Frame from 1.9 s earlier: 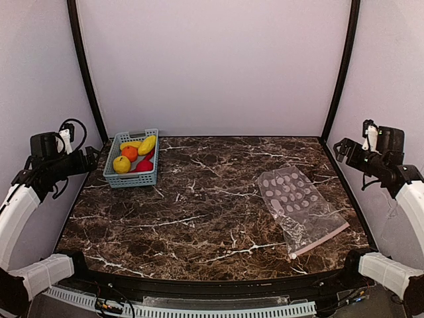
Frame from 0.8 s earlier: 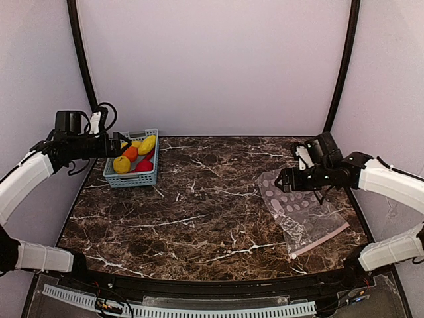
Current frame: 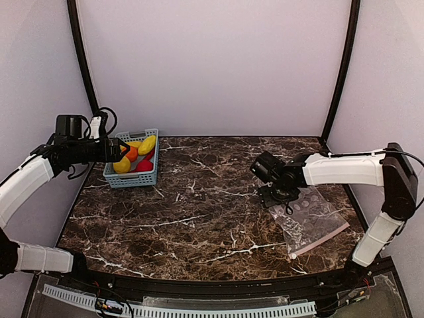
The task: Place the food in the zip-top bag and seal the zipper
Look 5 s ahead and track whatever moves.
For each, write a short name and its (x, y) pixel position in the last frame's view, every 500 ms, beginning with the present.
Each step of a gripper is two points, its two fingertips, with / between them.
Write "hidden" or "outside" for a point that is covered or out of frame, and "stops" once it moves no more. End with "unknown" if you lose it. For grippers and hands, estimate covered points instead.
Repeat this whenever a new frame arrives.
clear dotted zip-top bag: (299, 208) (303, 209) (307, 209) (294, 196) (273, 175) (262, 165) (257, 167) (253, 167) (246, 175) (232, 171) (220, 166)
left gripper: (131, 147)/(129, 149) (131, 147)/(130, 149) (132, 148)/(131, 150) (154, 158)/(153, 160) (195, 182)/(194, 185) (228, 199)/(226, 203) (236, 203)/(233, 207) (235, 206)/(233, 208) (231, 203)/(230, 205) (223, 187)/(222, 189) (215, 175)/(214, 177)
right gripper: (261, 198)/(268, 207) (260, 200)/(266, 209) (262, 203)/(266, 208) (259, 186)/(262, 188) (251, 157)/(253, 160) (244, 145)/(245, 148) (236, 146)/(238, 149) (232, 148)/(233, 150) (234, 145)/(237, 151) (230, 162)/(235, 170) (222, 186)/(229, 190)

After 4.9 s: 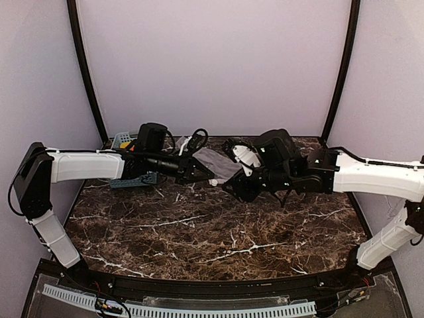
clear dotted zip-top bag: (221, 166) (217, 166) (213, 165) (210, 164) (209, 169) (203, 175) (190, 204) (182, 213) (182, 209) stops
left gripper: (215, 175)/(214, 177) (214, 177)/(212, 179) (213, 177)/(211, 179) (213, 174)/(211, 176) (198, 155)/(199, 161) (169, 126)/(176, 141) (180, 136)/(184, 152) (196, 155)/(196, 167) (203, 166)/(202, 176) (205, 171)/(204, 176) (206, 172)/(205, 175)
right gripper: (223, 185)/(229, 190) (221, 186)/(229, 193) (219, 185)/(227, 193) (218, 183)/(225, 190) (223, 171)/(226, 176) (227, 162)/(229, 165) (219, 185)/(220, 188) (213, 192)/(214, 195) (213, 185)/(214, 188) (214, 183)/(215, 185) (216, 184)/(218, 188)

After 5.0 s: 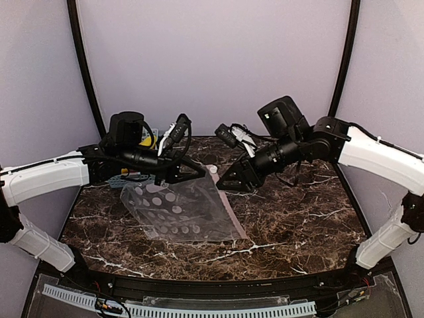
left gripper: (206, 172)/(205, 175) (206, 173)/(205, 175) (205, 173)/(205, 175) (205, 173)/(205, 175) (205, 172)/(205, 176) (206, 170)/(204, 177) (207, 171)/(206, 175) (206, 172)/(206, 174) (204, 168)/(204, 171) (202, 164)/(201, 166) (198, 158)/(197, 161)
right gripper: (216, 184)/(219, 188) (212, 174)/(213, 179) (209, 168)/(210, 173) (208, 170)/(210, 174) (210, 171)/(211, 174) (208, 172)/(209, 175) stops

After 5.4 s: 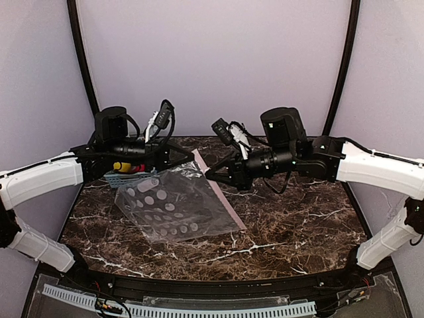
clear dotted zip-top bag: (176, 202) (174, 200) (173, 197) (171, 195) (166, 189) (160, 182) (158, 180) (156, 179) (160, 177) (166, 184) (168, 187)
left gripper: (195, 155)/(194, 158) (188, 150)/(187, 153) (181, 146)/(180, 148) (174, 141)/(174, 144) (168, 135)/(167, 138) (162, 129)/(162, 132) (160, 127)/(159, 129) (158, 126)/(157, 129) (159, 127)/(158, 129) (171, 138)/(170, 141) (174, 142)/(174, 145)
right gripper: (205, 173)/(205, 176) (204, 173)/(205, 176) (203, 173)/(204, 176) (202, 174)/(203, 176) (204, 181)/(204, 183) (206, 189)/(206, 192) (208, 195)/(209, 198) (212, 202)/(213, 204) (217, 204)/(219, 208) (220, 188)/(222, 192) (216, 182)/(218, 186)

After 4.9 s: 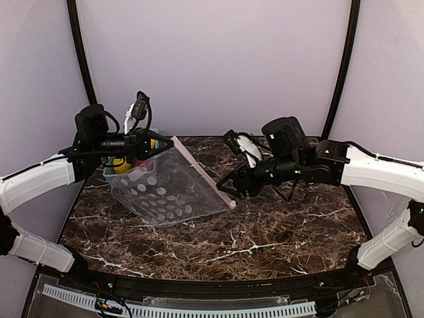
clear dotted zip-top bag: (168, 187) (168, 187) (168, 187) (168, 187) (168, 188) (167, 188) (181, 179) (238, 151) (269, 156) (256, 183) (239, 185)
left gripper: (174, 142)/(174, 145) (174, 142)/(174, 145) (174, 142)/(174, 145) (174, 142)/(174, 145) (174, 142)/(174, 145) (175, 142)/(174, 145) (171, 137)/(173, 145) (160, 130)/(168, 138) (158, 134)/(165, 140) (174, 159)/(174, 164) (190, 180)/(189, 184)
right gripper: (217, 184)/(219, 188) (216, 178)/(218, 182) (213, 177)/(215, 181) (211, 180)/(213, 183) (208, 180)/(210, 184) (205, 174)/(207, 178) (216, 165)/(218, 168) (265, 139)/(266, 142) (265, 146)/(266, 149) (223, 176)/(225, 178) (203, 179)/(204, 181)

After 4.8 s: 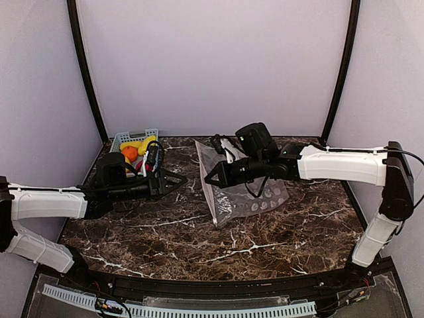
clear dotted zip-top bag: (240, 185) (237, 184) (236, 184) (236, 184) (232, 179) (230, 183) (235, 183) (243, 190) (243, 189) (242, 187) (239, 187)
left gripper: (187, 178)/(185, 182) (196, 185)/(195, 189) (202, 185)/(201, 188) (202, 187)/(201, 189) (193, 187)/(193, 189) (187, 189)/(186, 191) (191, 188)/(190, 190) (191, 181)/(190, 184) (161, 159)/(161, 164) (141, 146)/(138, 154) (133, 156)/(128, 164)
right gripper: (204, 179)/(205, 182) (201, 178)/(203, 180) (201, 178)/(202, 180) (203, 178)/(204, 180) (212, 172)/(213, 175) (211, 173)/(212, 176) (211, 172)/(213, 175) (214, 179)/(216, 182) (214, 178)/(215, 181) (212, 177)/(214, 180) (210, 177)/(211, 180)

